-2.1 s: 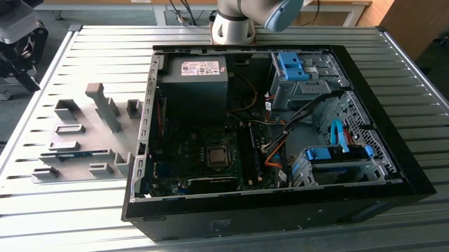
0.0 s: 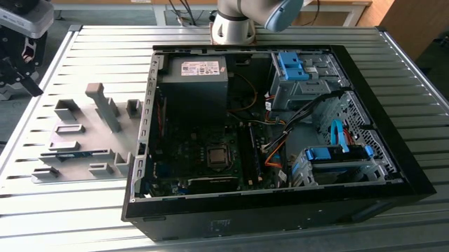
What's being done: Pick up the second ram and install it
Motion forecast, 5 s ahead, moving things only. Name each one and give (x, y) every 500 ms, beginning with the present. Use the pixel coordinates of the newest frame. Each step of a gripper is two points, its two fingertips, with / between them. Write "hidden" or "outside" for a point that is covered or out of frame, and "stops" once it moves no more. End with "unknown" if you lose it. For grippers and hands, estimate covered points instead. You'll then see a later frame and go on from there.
gripper: (37, 96)/(37, 96) (37, 97)/(37, 97) (37, 97)/(37, 97) (38, 98)/(37, 98) (38, 99)/(38, 99) (38, 101)/(38, 101) (39, 102)/(39, 102) (39, 103)/(39, 103) stops

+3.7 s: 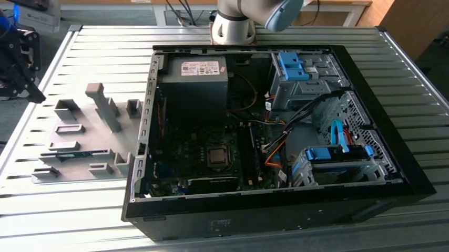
gripper: (39, 103)/(39, 103) (39, 103)/(39, 103) (39, 105)/(39, 105) (41, 108)/(40, 108) (41, 110)/(41, 110) (41, 112)/(41, 112) (42, 116)/(42, 116) (46, 116)/(42, 124) (49, 116)/(41, 132) (51, 118)/(42, 135) (53, 120)/(44, 137)

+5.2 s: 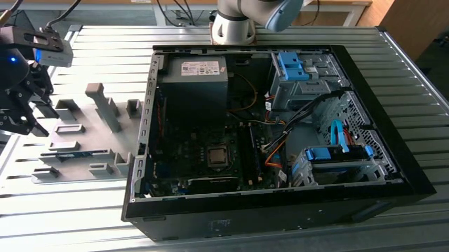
gripper: (53, 120)/(44, 137) (53, 120)/(44, 137) (53, 121)/(45, 138) (55, 124)/(47, 141) (57, 127)/(48, 144) (57, 128)/(49, 144) (59, 129)/(52, 146) (60, 131)/(54, 148) (63, 134)/(56, 151) (64, 135)/(57, 152) (64, 138)/(59, 150)

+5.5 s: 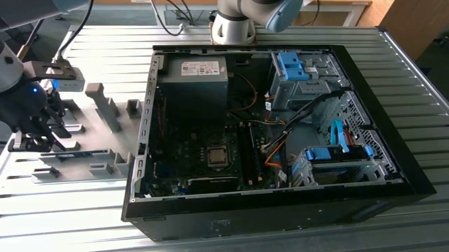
gripper: (65, 140)/(60, 152) (66, 142)/(62, 155) (68, 144)/(64, 157) (69, 145)/(65, 158) (70, 146)/(65, 158) (71, 147)/(67, 160) (73, 149)/(69, 161) (73, 151)/(70, 161) stops

